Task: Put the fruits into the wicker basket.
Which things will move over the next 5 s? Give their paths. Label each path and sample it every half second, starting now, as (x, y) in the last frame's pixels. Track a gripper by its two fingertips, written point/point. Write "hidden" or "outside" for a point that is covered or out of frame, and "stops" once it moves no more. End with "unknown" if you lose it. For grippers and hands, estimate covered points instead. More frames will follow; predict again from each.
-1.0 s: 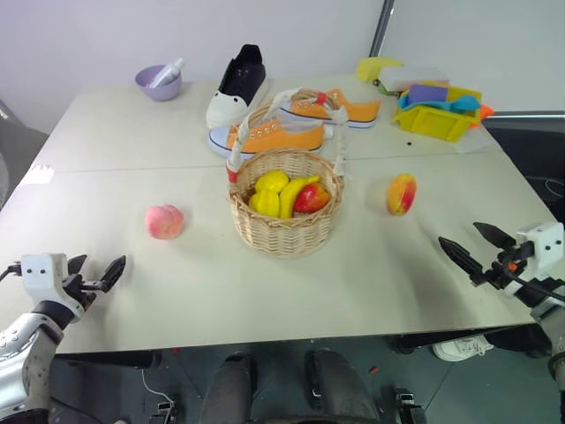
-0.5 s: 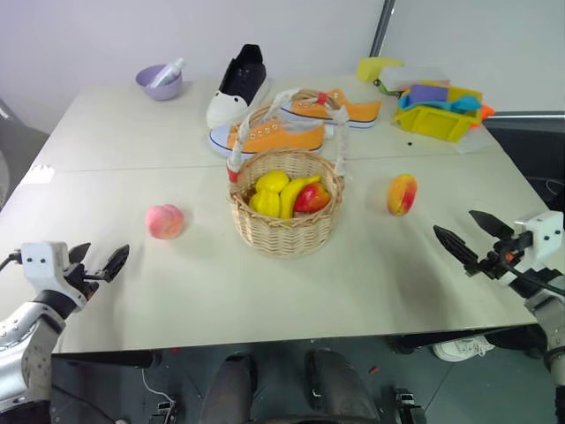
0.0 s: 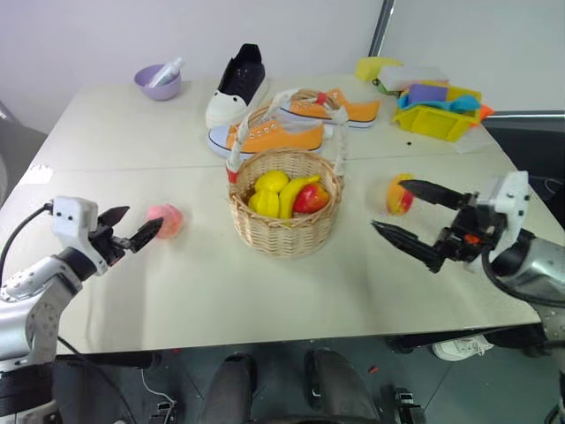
pink peach: (164, 222) (165, 221) (219, 202) (277, 203) (305, 215) hidden hidden hidden (305, 214) hidden hidden
yellow-red mango: (401, 194) (401, 194) (408, 197) (407, 196) (402, 194) (362, 194) (323, 194) (289, 186) (284, 181) (323, 170) (392, 154)
wicker basket: (286, 190) (286, 190) (293, 191) (292, 190) (286, 190) (286, 190) (286, 190) (286, 190) (283, 188) (321, 178) (386, 162)
left gripper: (130, 207)/(163, 217) (163, 208)/(185, 223) (214, 184)/(235, 211) (270, 174)/(290, 208) (290, 166)/(313, 206) (262, 174)/(283, 212) (233, 182)/(253, 218) (216, 187)/(235, 223) (218, 192)/(237, 228) (227, 185)/(248, 221) (238, 181)/(260, 216)
right gripper: (371, 222)/(398, 182) (326, 255)/(343, 201) (331, 250)/(350, 198) (355, 225)/(379, 183) (388, 190)/(424, 167) (351, 200)/(380, 173) (314, 210)/(335, 179) (287, 205)/(310, 176) (319, 201)/(347, 168) (367, 169)/(394, 148) (437, 151)/(453, 138)

